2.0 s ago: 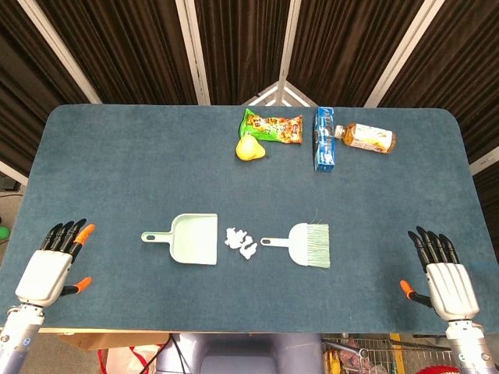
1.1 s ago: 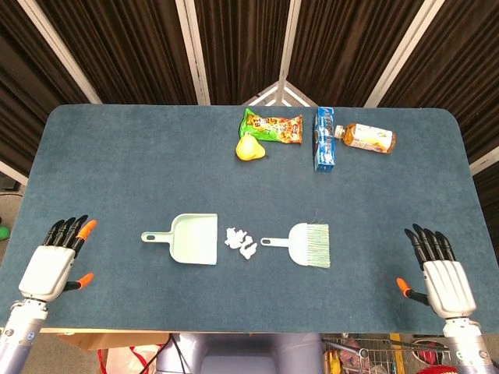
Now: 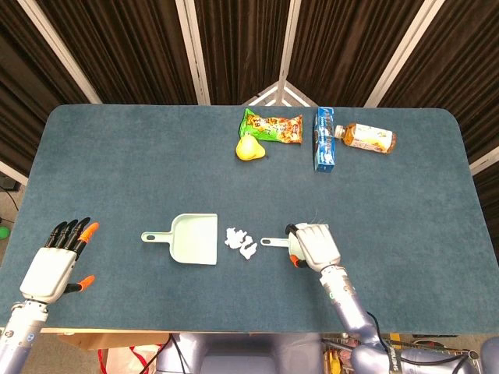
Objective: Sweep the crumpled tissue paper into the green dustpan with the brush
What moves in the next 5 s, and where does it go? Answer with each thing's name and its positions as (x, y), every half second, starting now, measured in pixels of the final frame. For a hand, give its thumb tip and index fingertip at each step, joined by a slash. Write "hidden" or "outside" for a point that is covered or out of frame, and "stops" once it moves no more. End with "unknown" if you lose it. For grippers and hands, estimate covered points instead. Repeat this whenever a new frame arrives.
green dustpan: (189, 238) (189, 238) (189, 238) (189, 238) (189, 238) (189, 238) (189, 238) (189, 238) (189, 238) (189, 238) (199, 240)
green hand brush: (304, 245) (304, 245) (304, 245) (306, 245) (303, 242) (298, 235) (298, 231) (302, 230) (303, 227) stops
left robot hand: (94, 277)/(97, 224) (94, 277)/(98, 223) (94, 276)/(98, 223) (95, 275)/(99, 222) (96, 276)/(100, 223) (101, 277)/(108, 224) (126, 265)/(141, 213) (146, 249)/(153, 218) (149, 246)/(155, 217) (152, 246)/(157, 221) (163, 244)/(168, 219)
right robot hand: (292, 256)/(287, 231) (278, 254)/(275, 231) (276, 249)/(274, 231) (280, 248)/(279, 235) (281, 244)/(280, 232) (281, 236)/(281, 223) (292, 226)/(292, 211) (299, 222)/(299, 206) stops

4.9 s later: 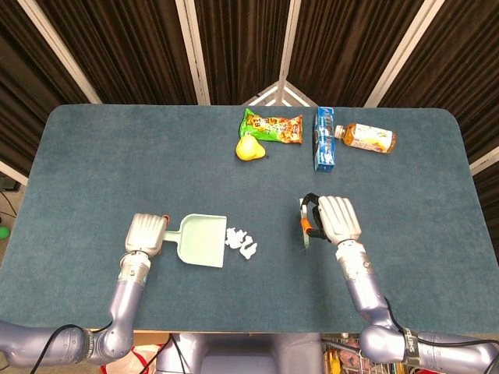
green dustpan: (196, 239) (207, 243) (211, 245) (214, 245) (215, 247) (216, 249) (219, 251) stops
green hand brush: (305, 224) (295, 234) (279, 245) (245, 253) (251, 237) (274, 246) (244, 258) (243, 249) (253, 240) (291, 227) (336, 219)
crumpled white tissue: (235, 238) (237, 238) (239, 238) (229, 238) (220, 236) (219, 238) (224, 239) (221, 241) stops
crumpled white tissue: (248, 248) (248, 248) (249, 248) (237, 251) (232, 253) (228, 252) (230, 252) (222, 255) (217, 257) stops
left robot hand: (161, 244)/(166, 219) (172, 246)/(177, 221) (176, 248)/(181, 222) (180, 250)/(185, 223) (182, 250)/(188, 224) (184, 252)/(189, 226) (187, 253)/(193, 228) (188, 254)/(193, 228) (186, 256)/(191, 224) (175, 256)/(181, 213) (150, 258)/(155, 207)
right robot hand: (302, 219)/(302, 204) (294, 227)/(294, 211) (271, 245)/(270, 230) (236, 249)/(236, 235) (248, 231)/(249, 216) (268, 240)/(270, 227) (239, 252)/(241, 238) (240, 241)/(242, 226) (252, 230)/(255, 214) (290, 220)/(293, 203) (329, 219)/(330, 205)

